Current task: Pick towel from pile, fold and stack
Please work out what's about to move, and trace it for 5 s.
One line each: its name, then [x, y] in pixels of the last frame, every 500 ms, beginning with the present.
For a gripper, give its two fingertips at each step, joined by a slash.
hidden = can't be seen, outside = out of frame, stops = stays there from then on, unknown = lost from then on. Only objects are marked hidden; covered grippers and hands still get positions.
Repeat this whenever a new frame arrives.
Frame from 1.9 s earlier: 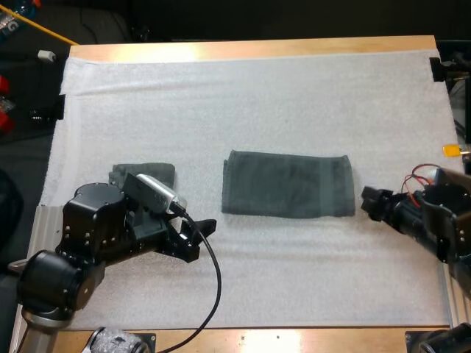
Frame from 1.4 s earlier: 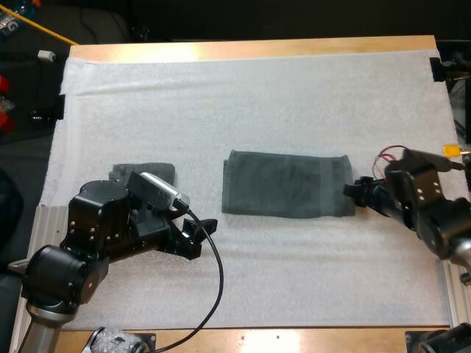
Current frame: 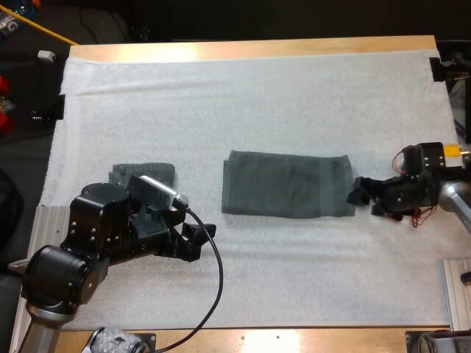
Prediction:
dark gray towel: [288, 185] [287, 185] [314, 187] [311, 188] [307, 190] [303, 191] [299, 193] stops
robot's left gripper: [189, 215]/[217, 224] [189, 216]/[216, 224] [189, 220]/[216, 227] [190, 227]/[217, 234] [197, 232]/[222, 239] [198, 232]/[223, 240] [198, 232]/[223, 240] [198, 232]/[223, 240] [199, 233]/[223, 240] [202, 218]/[226, 230] [222, 187]/[245, 190]
robot's right gripper: [353, 200]/[377, 204] [334, 201]/[349, 205] [374, 197]/[376, 197] [373, 198]/[375, 197] [331, 197]/[333, 197] [293, 201]/[294, 201] [267, 196]/[293, 195] [251, 212]/[277, 208] [262, 197]/[290, 188] [309, 203]/[343, 189] [341, 215]/[377, 200]

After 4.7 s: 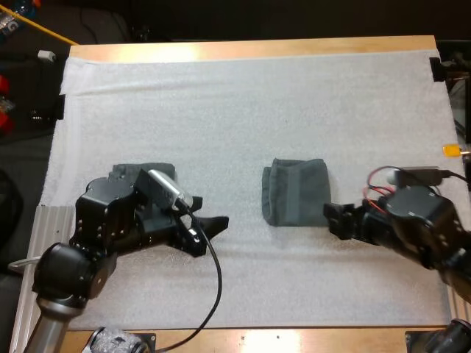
dark gray towel: [297, 193] [297, 193] [297, 193] [297, 193] [298, 193] [300, 193] [303, 194] [269, 192] [181, 170] [135, 179] [136, 180]
robot's left gripper: [206, 202]/[230, 215] [232, 187]/[257, 187] [246, 186]/[272, 183] [252, 193]/[276, 186] [266, 191]/[289, 181] [280, 201]/[306, 192] [299, 203]/[312, 199] [275, 192]/[277, 192] [176, 173]/[178, 173] [138, 173]/[140, 173] [140, 176]/[142, 176]
robot's right gripper: [328, 210]/[364, 196] [345, 213]/[382, 198] [348, 211]/[386, 196] [350, 209]/[389, 194] [352, 207]/[391, 193] [352, 207]/[391, 193] [352, 208]/[391, 193] [351, 218]/[389, 203] [351, 218]/[389, 203] [345, 225]/[380, 207] [339, 227]/[373, 210]

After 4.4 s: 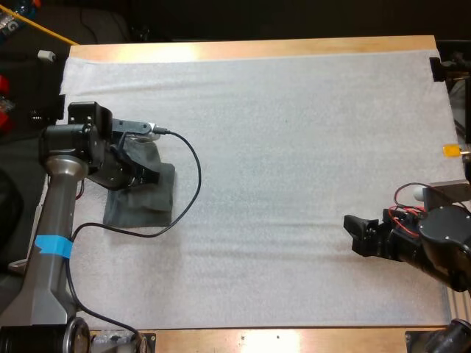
dark gray towel: [135, 179] [136, 180] [136, 182] [136, 183] [134, 189] stops
robot's left gripper: [139, 173]/[142, 173] [140, 176]/[142, 175] [132, 176]/[134, 176] [132, 176]/[135, 176] [96, 175]/[126, 176] [101, 175]/[132, 174] [122, 173]/[150, 170] [132, 190]/[158, 186] [132, 163]/[157, 159] [133, 150]/[159, 146] [134, 146]/[165, 147]
robot's right gripper: [347, 223]/[383, 206] [339, 227]/[373, 210] [337, 228]/[371, 211] [337, 228]/[371, 211] [336, 230]/[369, 213] [336, 230]/[369, 213] [336, 230]/[369, 213] [336, 230]/[369, 213] [336, 230]/[369, 213] [332, 222]/[365, 204] [359, 187]/[398, 173]

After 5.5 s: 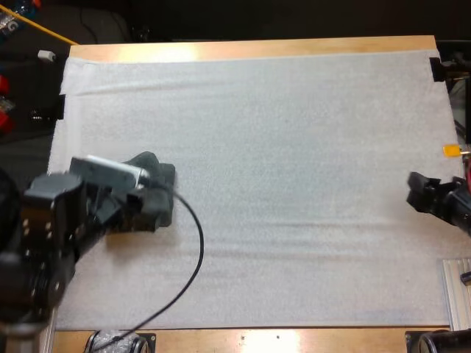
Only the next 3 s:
robot's left gripper: [114, 182]/[147, 184] [86, 207]/[123, 211] [82, 263]/[118, 267] [82, 300]/[117, 304] [86, 296]/[120, 300] [91, 247]/[126, 250] [102, 247]/[134, 250]
robot's right gripper: [416, 182]/[460, 175] [459, 210]/outside outside outside outside [459, 247]/outside [447, 245]/outside

